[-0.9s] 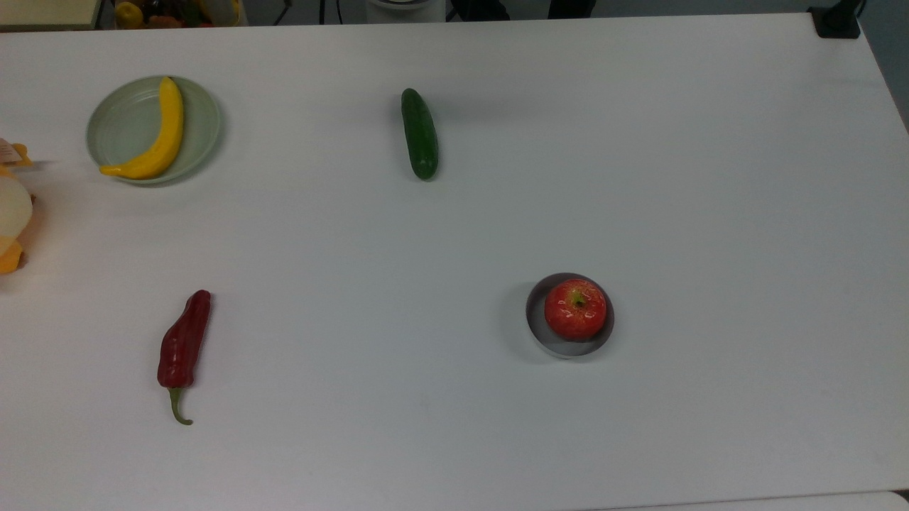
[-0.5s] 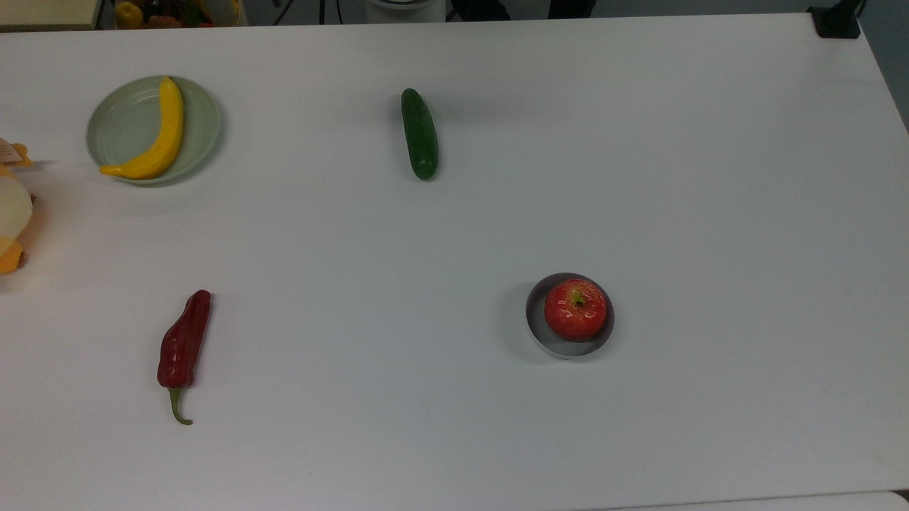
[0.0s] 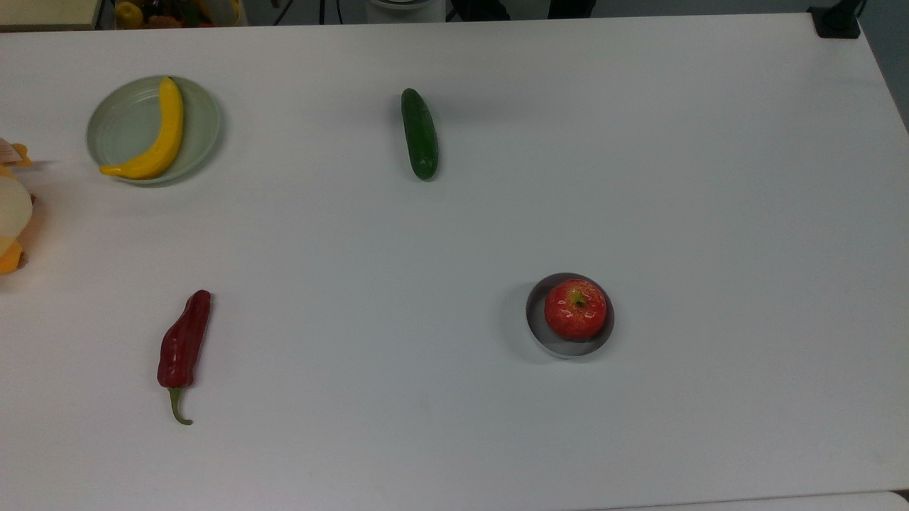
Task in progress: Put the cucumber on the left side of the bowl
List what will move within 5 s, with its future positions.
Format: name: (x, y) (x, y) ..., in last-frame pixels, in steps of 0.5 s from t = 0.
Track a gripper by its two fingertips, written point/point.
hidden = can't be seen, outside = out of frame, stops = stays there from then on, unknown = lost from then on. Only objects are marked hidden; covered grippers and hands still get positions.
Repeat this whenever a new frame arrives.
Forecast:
green cucumber: (419, 133) (419, 133) (419, 133) (419, 133) (419, 133) (419, 133) (419, 133) (419, 133) (415, 136) (433, 136) (498, 142)
gripper: (281, 2)/outside (282, 4)/outside (283, 12)/(365, 3) (288, 27)/(368, 10) (322, 31)/(393, 9) (343, 52)/(407, 29) (373, 98)/(429, 76) (378, 126)/(431, 105) (396, 134)/(424, 122) (405, 133)/(432, 123) (486, 131)/(517, 120)

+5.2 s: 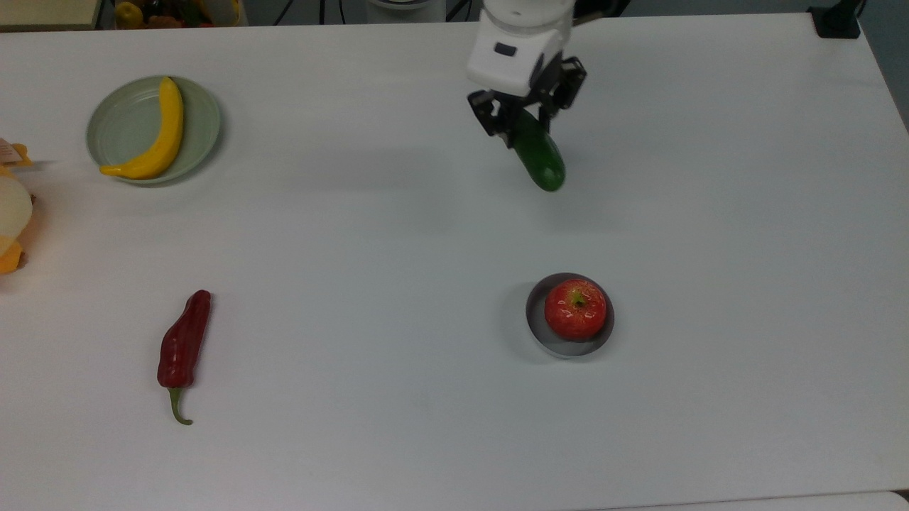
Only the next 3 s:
green cucumber: (531, 146) (597, 233) (640, 264) (646, 291) (637, 306) stops
gripper: (514, 144)/(546, 133) (576, 233)/(608, 223) (631, 258)/(663, 248) (630, 294)/(662, 285) (616, 297)/(673, 280) (619, 261)/(691, 240) (515, 100)/(597, 85)

